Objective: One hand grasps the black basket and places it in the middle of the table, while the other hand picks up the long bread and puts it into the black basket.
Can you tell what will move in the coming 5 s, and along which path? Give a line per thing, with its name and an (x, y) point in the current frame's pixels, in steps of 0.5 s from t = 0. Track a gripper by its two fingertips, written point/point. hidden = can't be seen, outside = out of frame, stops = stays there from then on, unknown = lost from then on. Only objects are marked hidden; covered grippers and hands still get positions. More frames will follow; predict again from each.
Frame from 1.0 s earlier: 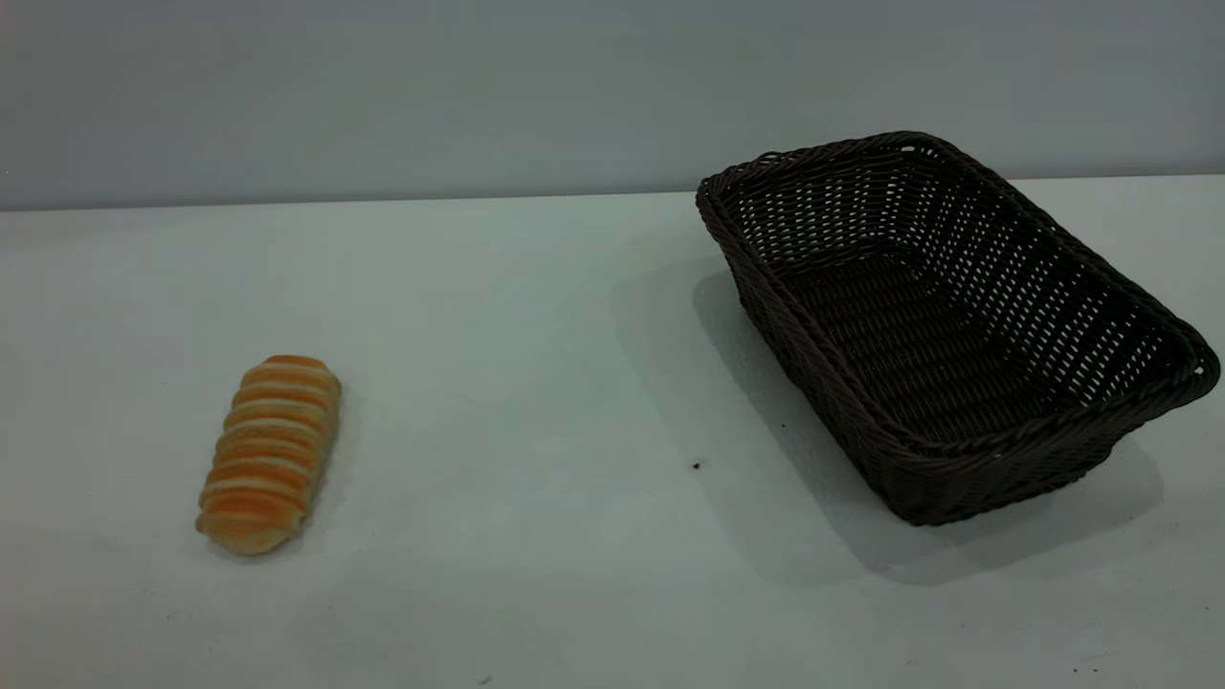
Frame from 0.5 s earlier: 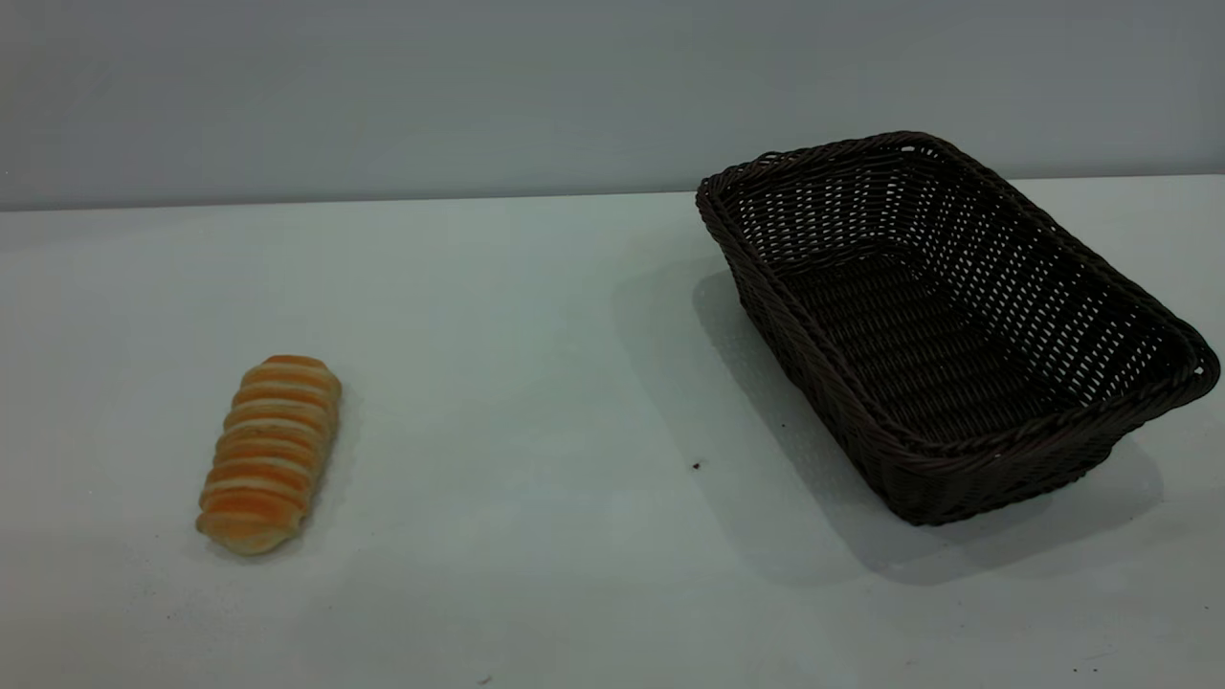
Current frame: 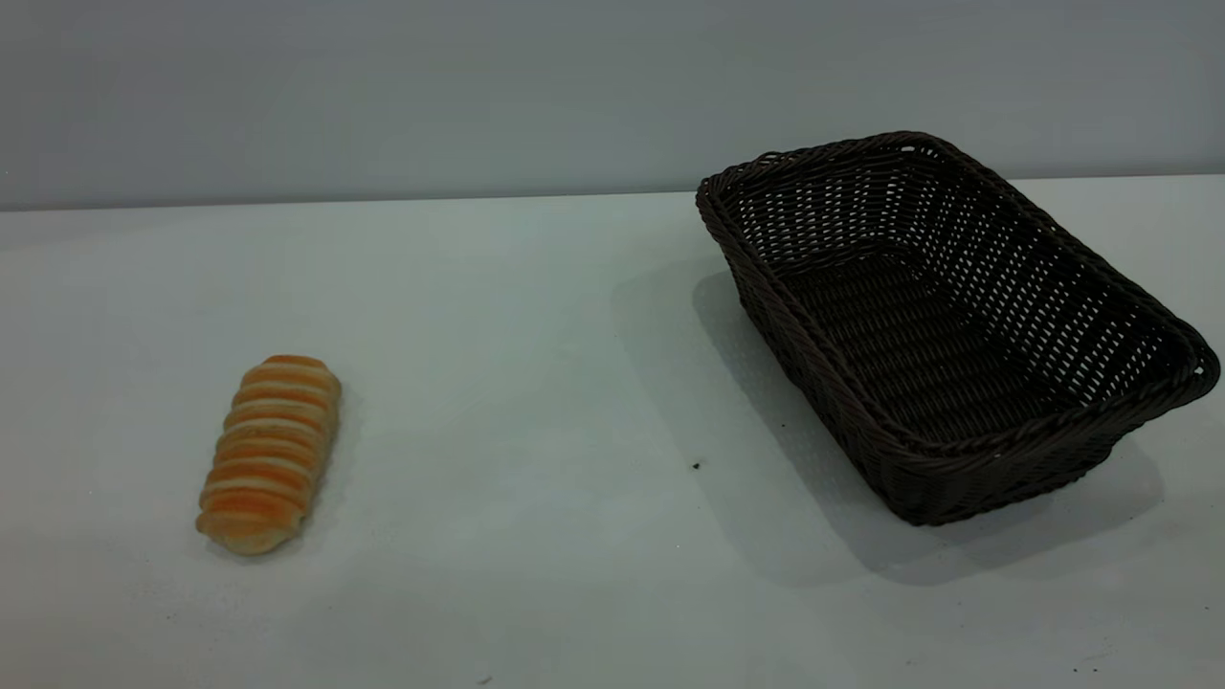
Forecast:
black wicker basket: (951, 329) (951, 329) (951, 329) (951, 329) (951, 329) (947, 329) (843, 313) (740, 298) (672, 328) (666, 370) (666, 371)
robot's left gripper: outside outside outside outside outside outside outside outside outside outside/(11, 201) (114, 400)/(204, 393)
robot's right gripper: outside outside outside (1153, 291)/outside (1031, 411)/(1123, 487) (1012, 416)/(1075, 494) (1013, 473)/(1021, 487) (937, 374)/(949, 382) (858, 385)/(870, 388) (842, 374)/(894, 385) outside/(1026, 3)

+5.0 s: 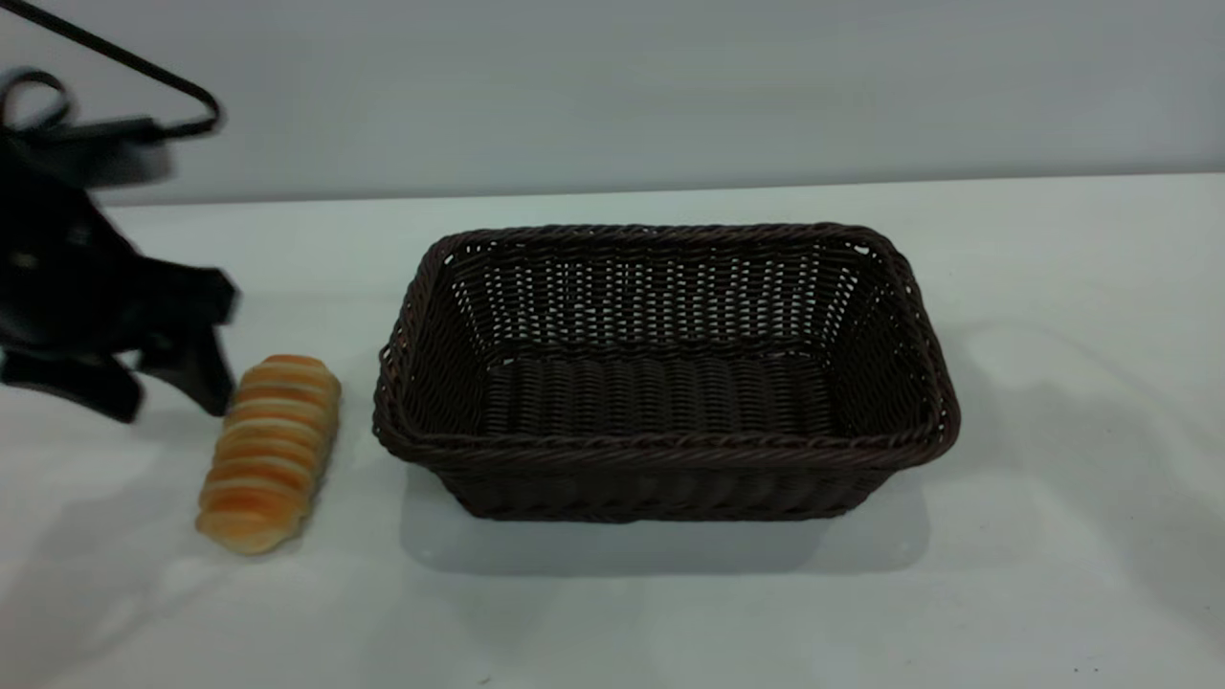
long striped bread: (270, 454) (272, 448) (234, 306) (356, 285) (586, 344) (567, 389) stops
robot's left gripper: (131, 403)/(220, 398) (224, 477)/(303, 477) (241, 425)/(255, 426) (298, 138)/(313, 141) (563, 356)/(593, 368) (501, 239)/(582, 273) outside outside outside stops

